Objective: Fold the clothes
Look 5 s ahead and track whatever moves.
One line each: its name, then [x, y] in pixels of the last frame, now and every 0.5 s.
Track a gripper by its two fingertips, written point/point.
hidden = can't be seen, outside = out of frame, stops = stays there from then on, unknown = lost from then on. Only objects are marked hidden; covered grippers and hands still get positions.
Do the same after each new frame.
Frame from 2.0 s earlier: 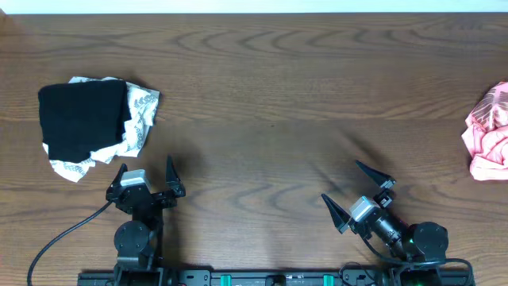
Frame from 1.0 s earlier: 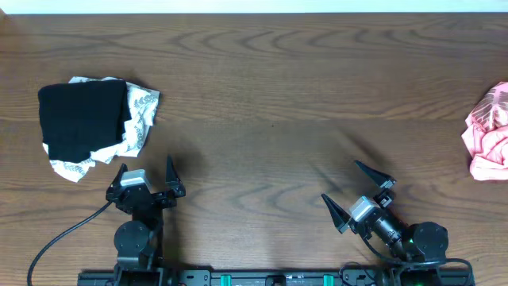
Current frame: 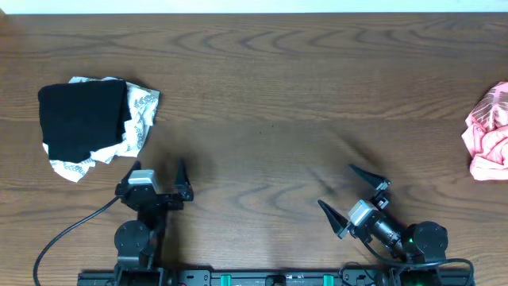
pink t-shirt: [492, 133] [492, 133] [492, 133] [492, 133] [492, 133] [492, 133] [492, 133] [492, 133] [492, 132] [417, 89] [366, 104]
robot's left gripper: [133, 162]/[176, 162] [141, 165]/[183, 167] [134, 134]/[179, 134] [135, 127]/[180, 127] [140, 112]/[184, 113] [148, 117]/[190, 117] [149, 118]/[190, 118] [149, 118]/[190, 118] [149, 118]/[190, 118] [149, 118]/[190, 118] [149, 125]/[190, 125]
robot's right gripper: [320, 202]/[348, 168] [334, 180]/[370, 155] [344, 168]/[380, 159] [346, 113]/[386, 106] [404, 93]/[438, 111] [485, 101]/outside outside outside outside [399, 27]/[399, 27] [326, 57]/[326, 57]

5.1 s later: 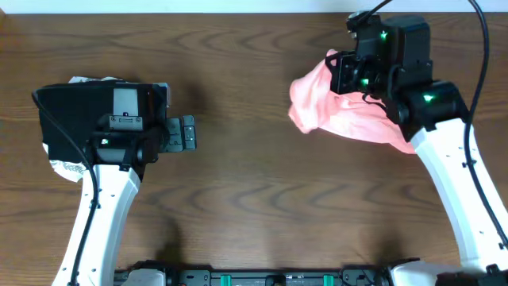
pink t-shirt: [356, 107] [350, 103] [345, 98] [340, 94] [341, 95] [343, 97] [343, 97] [343, 97] [343, 97] [336, 101] [327, 108]
robot's left gripper: [149, 125]/[190, 125] [149, 125]/[190, 125] [149, 126]/[190, 125] [149, 126]/[190, 125] [167, 118]/[202, 119] [202, 88]/[227, 90] [235, 97]/[254, 103] [241, 92]/[258, 100] [245, 94]/[253, 98] [239, 94]/[240, 94] [210, 93]/[211, 93]
robot's right gripper: [328, 58]/[328, 58] outside outside [257, 46]/[286, 41] [314, 67]/[337, 69] [331, 70]/[355, 74] [367, 83]/[393, 92] [373, 92]/[399, 101] [374, 104]/[399, 112] [378, 103]/[404, 111] [395, 104]/[413, 111]

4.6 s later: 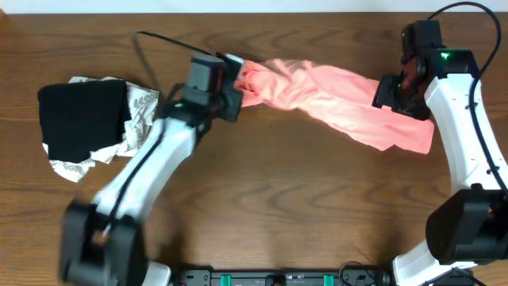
pink t-shirt: [335, 102] [325, 109] [318, 114] [314, 116] [311, 118] [310, 119] [310, 119] [307, 118] [304, 117] [301, 115] [300, 115]
robot's left gripper: [232, 89]/[232, 89] [209, 94]/[210, 95] [200, 110]/[210, 114] [225, 99]/[248, 111] [255, 123]/[268, 131] [252, 124]/[262, 130] [257, 128]/[274, 141] [257, 132]/[258, 132] [230, 63]/[231, 63] [205, 65]/[206, 65] [204, 66]/[205, 66]
robot's right gripper: [380, 102]/[406, 110] [387, 106]/[404, 112] [364, 109]/[381, 114] [364, 110]/[381, 115] [364, 112]/[381, 118] [364, 113]/[381, 119] [364, 113]/[381, 118] [364, 114]/[381, 119] [368, 114]/[386, 119] [369, 100]/[387, 105] [375, 85]/[400, 98]

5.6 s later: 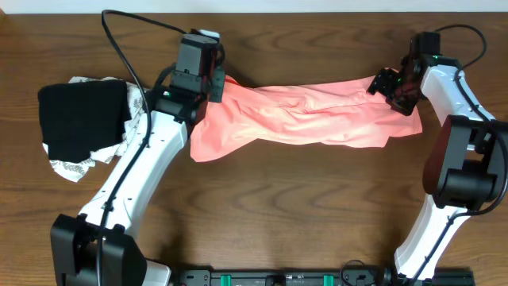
robot's left gripper: [197, 66]/[206, 68] [244, 73]/[267, 83] [282, 93]/[300, 105] [294, 102]/[308, 110] [308, 109]/[309, 110] [288, 90]/[289, 90] [280, 82]/[292, 89] [293, 104]/[307, 113] [302, 114]/[303, 114] [303, 94]/[303, 94] [296, 100]/[296, 100]
robot's right gripper: [369, 91]/[391, 106] [368, 91]/[394, 104] [384, 66]/[417, 78] [388, 70]/[422, 83] [389, 77]/[421, 89] [394, 71]/[425, 82] [376, 80]/[408, 92] [379, 82]/[412, 96] [395, 67]/[434, 81] [397, 69]/[436, 82] [384, 66]/[412, 79]

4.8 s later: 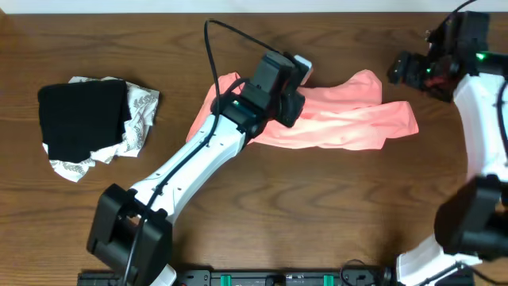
pink t-shirt: [300, 116] [300, 117] [299, 119] [298, 119] [298, 120] [314, 112] [336, 99] [335, 97] [338, 95] [341, 92] [335, 25]
robot's left gripper: [298, 95]/[298, 96] [292, 107]/[293, 107] [307, 120]/[307, 121] [308, 123]/[309, 123] [306, 125]/[307, 126] [300, 119]/[300, 120] [288, 92]/[289, 93] [260, 54]/[261, 54] [211, 57]/[212, 57] [241, 6]/[242, 6] outside
robot's right gripper: [389, 71]/[425, 84] [378, 67]/[398, 84] [353, 59]/[370, 79] [357, 67]/[373, 85] [363, 83]/[365, 85] [400, 58]/[400, 58] [441, 65]/[441, 65] [437, 45]/[437, 45] [478, 39]/[478, 39] [464, 2]/[464, 2] outside

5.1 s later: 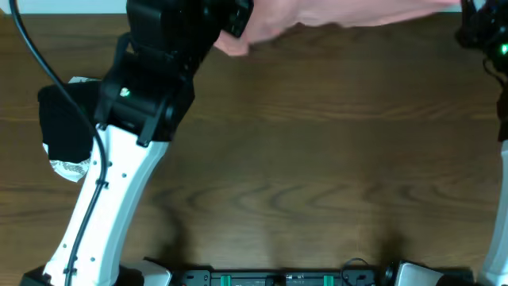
pink t-shirt: [333, 8] [321, 87] [340, 107] [339, 108] [339, 108] [339, 108] [339, 108] [339, 108] [340, 106] [336, 108] [327, 114]
robot's left gripper: outside [226, 72]/[233, 76] [226, 76]/[238, 83] [261, 81]/[272, 87] [286, 88]/[301, 98] [289, 103]/[304, 113] [283, 100]/[297, 110] [295, 103]/[305, 111] [279, 127]/[280, 127] [259, 139]/[260, 140] [251, 152]/[251, 153]
robot's right gripper: outside [430, 69]/[430, 69] [425, 80]/[457, 82] [424, 86]/[450, 95] [418, 90]/[443, 101] [418, 91]/[442, 101] [418, 91]/[442, 102] [418, 92]/[442, 102] [418, 93]/[441, 103] [419, 90]/[442, 100] [398, 100]/[425, 109]

